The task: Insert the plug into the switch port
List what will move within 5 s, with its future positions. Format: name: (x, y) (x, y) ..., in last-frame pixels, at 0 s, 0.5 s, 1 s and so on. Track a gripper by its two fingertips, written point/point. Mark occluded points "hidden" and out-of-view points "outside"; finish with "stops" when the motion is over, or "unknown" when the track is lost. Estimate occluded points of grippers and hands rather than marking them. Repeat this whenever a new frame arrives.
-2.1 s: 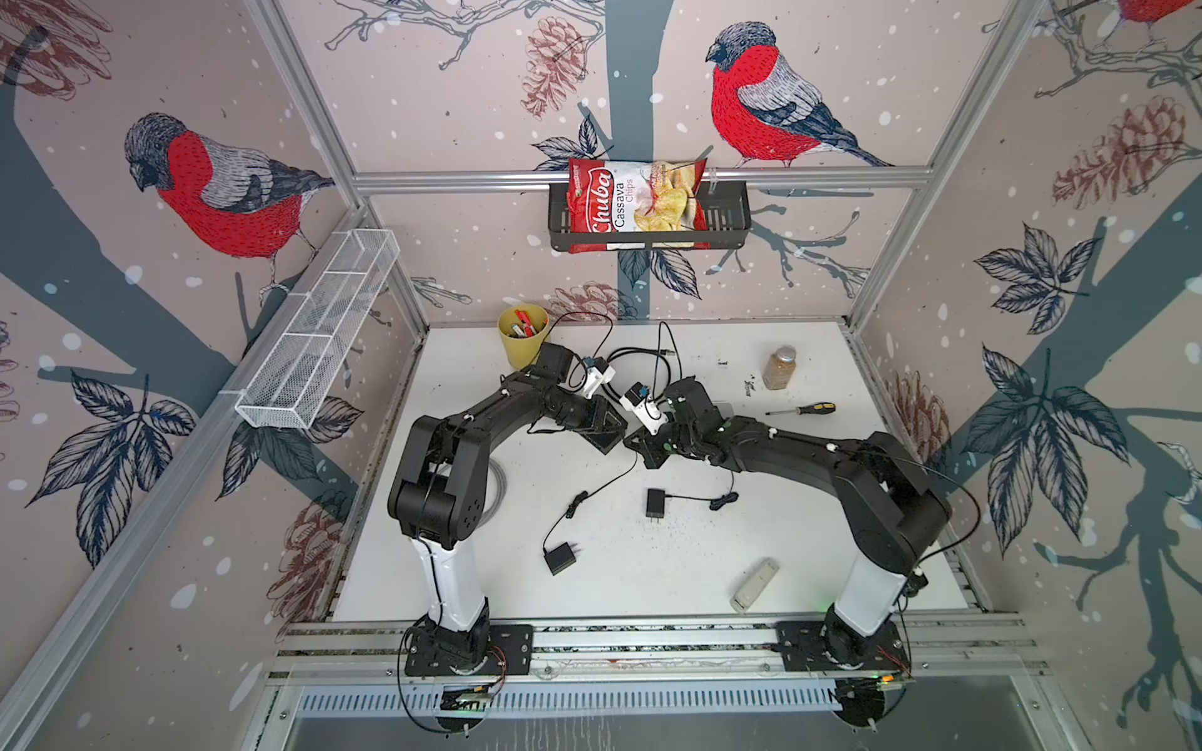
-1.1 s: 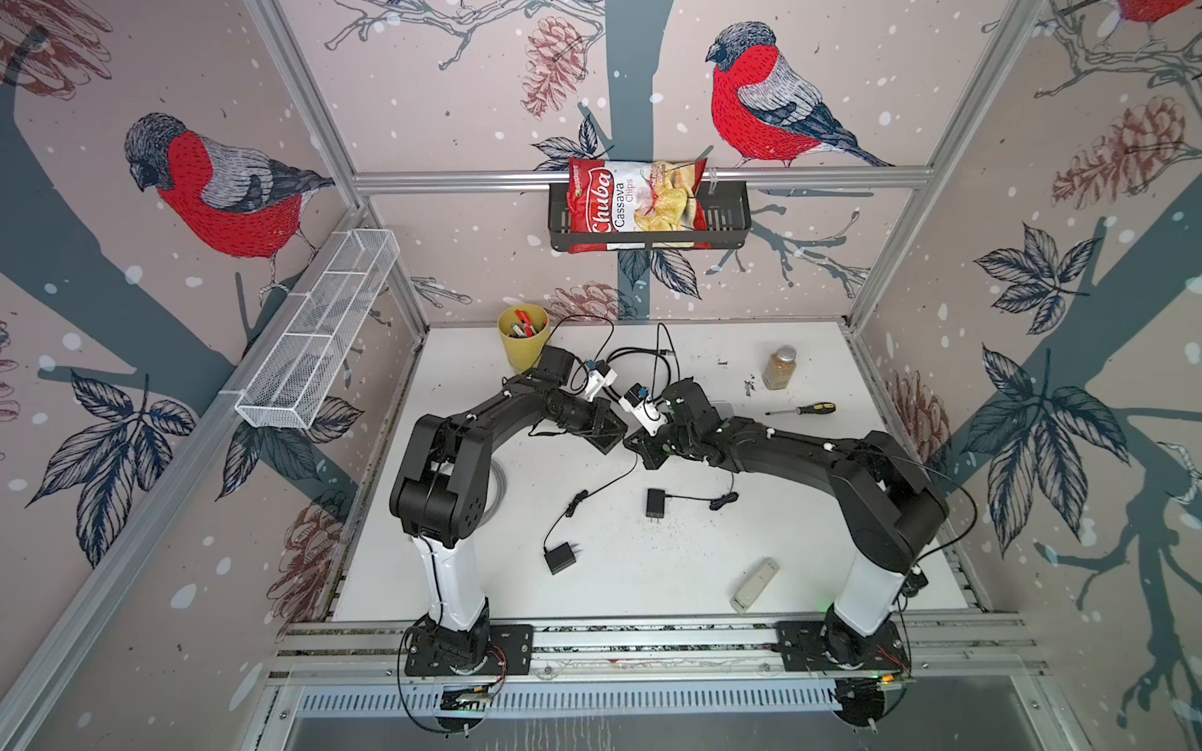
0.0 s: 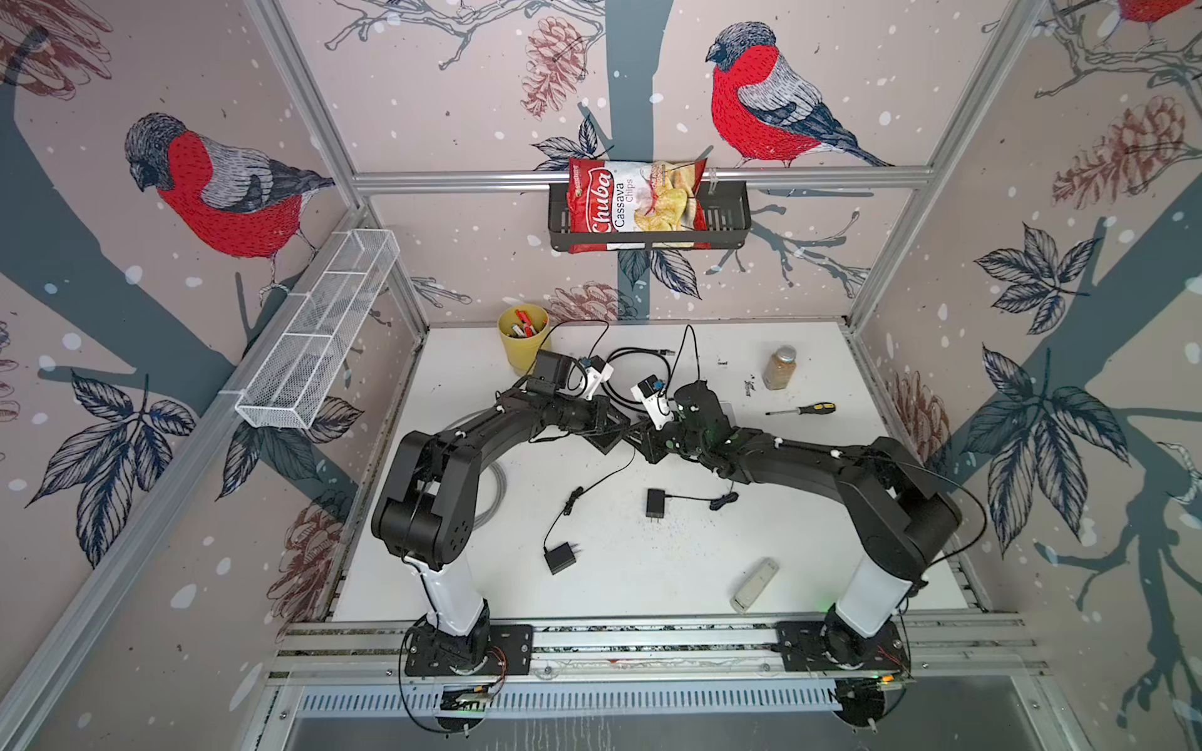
robot's left gripper: (627, 423)/(628, 422) (627, 421)/(629, 421) (597, 404)/(613, 401) (565, 399)/(586, 399) (575, 398)/(593, 400) (578, 397)/(594, 399) (580, 396)/(596, 399) (589, 392)/(604, 396) stops
robot's right gripper: (622, 434)/(626, 431) (625, 432)/(627, 431) (626, 438)/(627, 437) (624, 460)/(625, 459) (624, 455)/(626, 454) (624, 454)/(626, 453) (626, 453)/(627, 451) (629, 449)/(630, 448) stops

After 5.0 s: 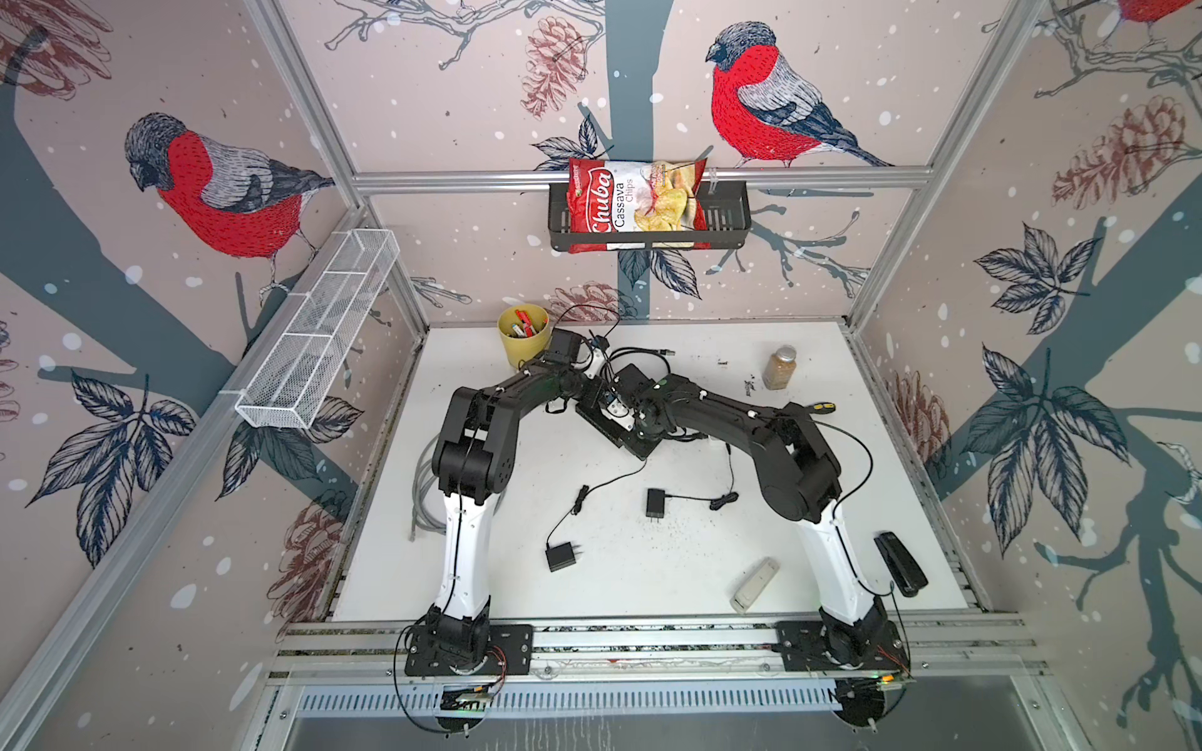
coiled grey ethernet cable: (460, 483) (460, 483) (460, 483) (460, 483) (460, 483) (460, 483) (460, 483) (460, 483) (469, 490) (484, 503) (498, 511)
robot's left gripper: (598, 391)/(609, 397) (598, 391)/(609, 397) (600, 392)/(609, 397) (601, 394)/(610, 399) (604, 396)/(612, 399) (585, 401)/(598, 404) (541, 392)/(561, 390) (497, 397)/(517, 398) (523, 404)/(537, 412) (540, 406)/(542, 407) (569, 378)/(570, 380)
robot's right gripper: (636, 445)/(638, 444) (637, 443)/(638, 442) (638, 443)/(639, 442) (637, 444)/(639, 443) (636, 446)/(637, 445) (623, 441)/(639, 429) (625, 407)/(648, 395) (630, 402)/(655, 393) (638, 401)/(663, 393) (635, 402)/(660, 395) (602, 376)/(618, 375)

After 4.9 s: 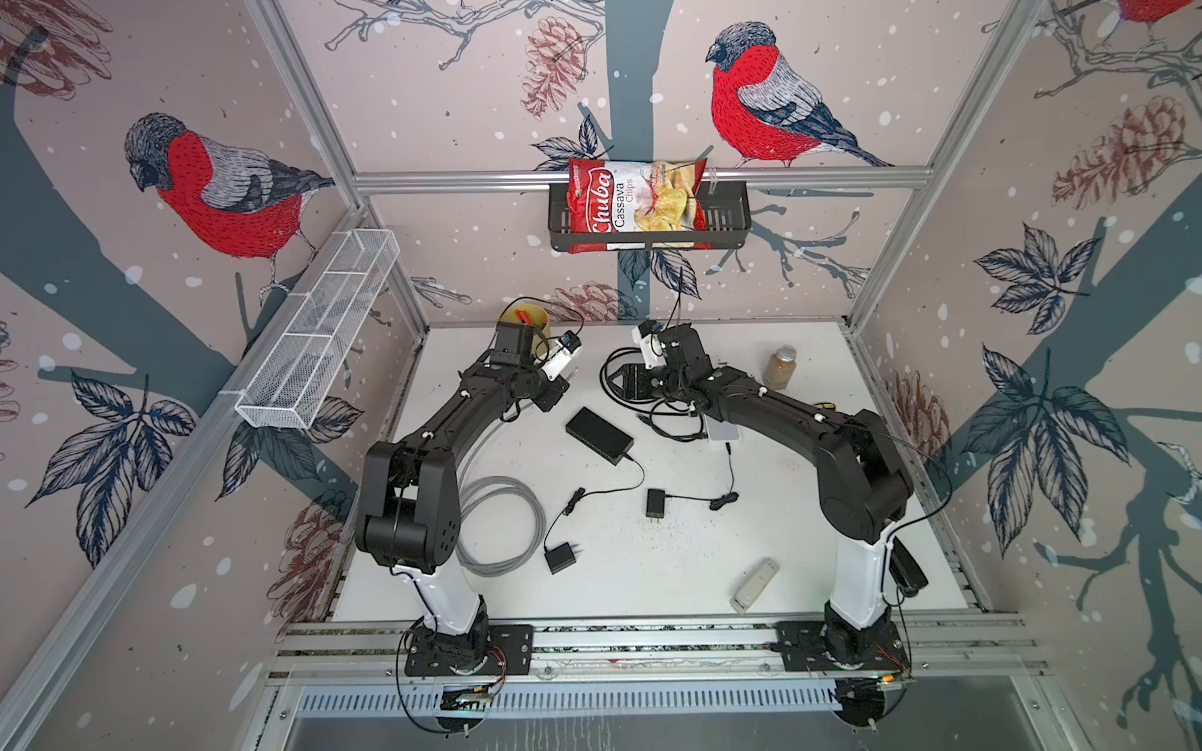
robot's left gripper: (563, 383)/(564, 384) (583, 388)/(583, 389) (585, 392)/(585, 393) (582, 391)/(583, 392) (581, 389)/(582, 390) (580, 391)/(582, 395) (584, 392)/(595, 410) (587, 380)/(597, 397) (595, 384)/(599, 392) (597, 386)/(598, 388) (598, 394)/(599, 396)
robot's right gripper: (608, 380)/(627, 379) (597, 373)/(610, 372) (602, 373)/(609, 376) (597, 377)/(600, 379) (596, 378)/(598, 380) (600, 384)/(601, 384) (603, 385)/(604, 386) (606, 385)/(607, 386) (606, 384)/(606, 385) (604, 382)/(606, 384) (623, 375)/(630, 383)

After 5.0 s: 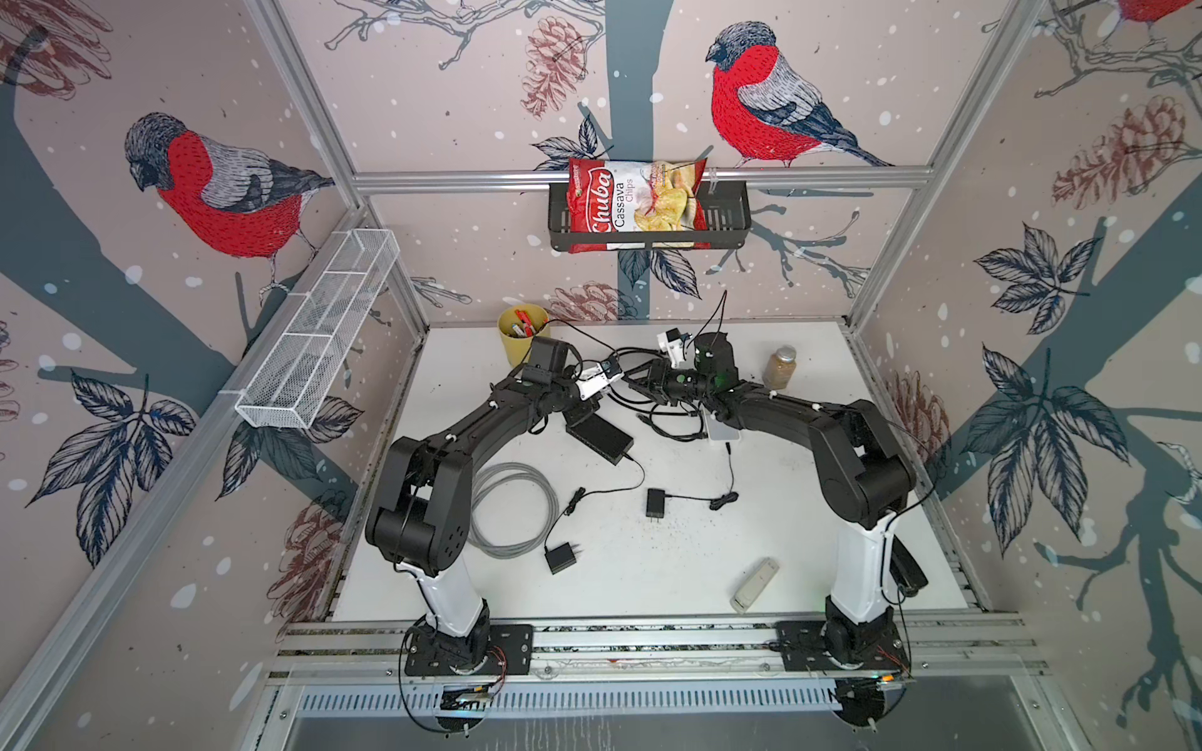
coiled grey ethernet cable: (509, 499) (503, 513) (493, 541) (489, 550) (492, 548) stops
robot's left gripper: (598, 394)/(599, 396) (588, 418)/(589, 420) (570, 445)/(571, 446) (561, 444)/(562, 446) (563, 439)/(564, 440) (570, 442)/(571, 444) (576, 445)/(578, 446) (579, 436)/(580, 437) stops
robot's right gripper: (623, 375)/(630, 383) (631, 388)/(644, 391) (619, 394)/(637, 394) (603, 401)/(624, 397) (597, 410)/(618, 405) (600, 412)/(621, 409) (601, 414)/(622, 412) (599, 420)/(619, 420) stops

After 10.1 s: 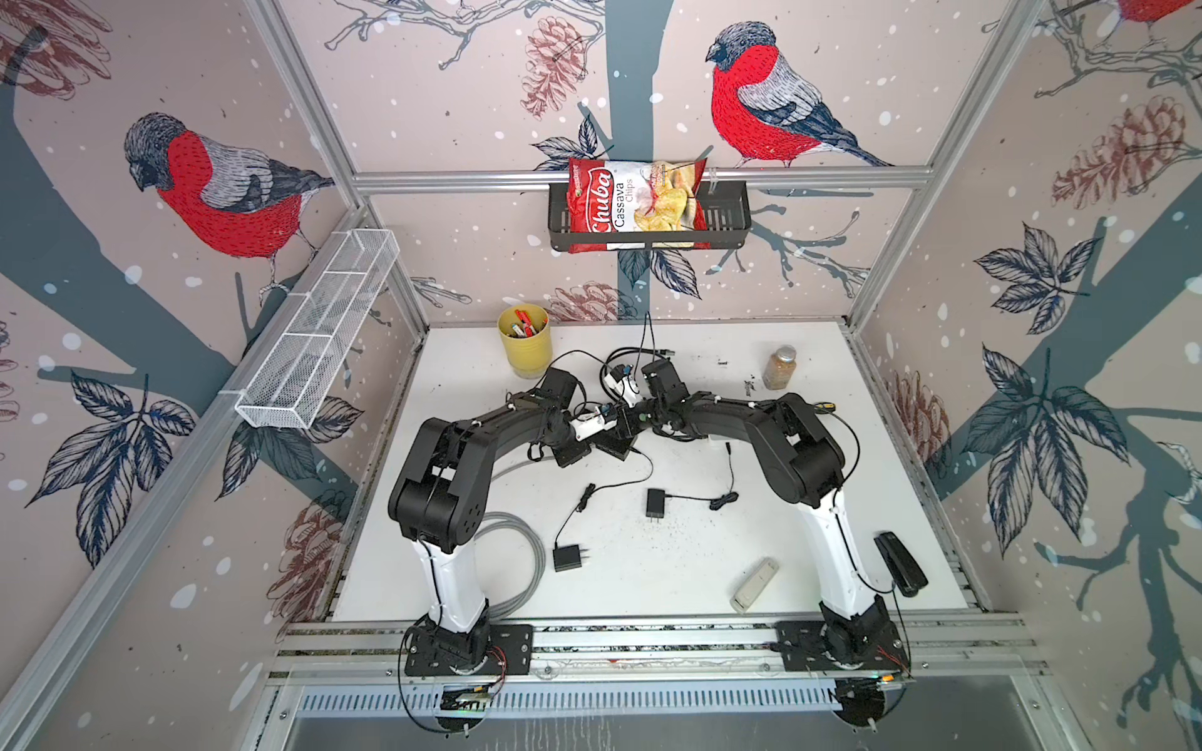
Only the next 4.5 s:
coiled grey ethernet cable: (498, 546) (496, 530) (493, 515) (491, 505) stops
robot's left gripper: (584, 450)/(585, 452) (576, 416)/(577, 418) (582, 396)/(583, 398) (567, 414)/(567, 416) (585, 396)/(585, 398) (598, 405)/(599, 407) (596, 404)/(597, 406) stops
robot's right gripper: (591, 430)/(602, 424) (598, 406)/(611, 404) (600, 412)/(613, 413) (600, 412)/(612, 411) (601, 404)/(608, 405) (611, 391)/(614, 393) (605, 398)/(608, 401) stops

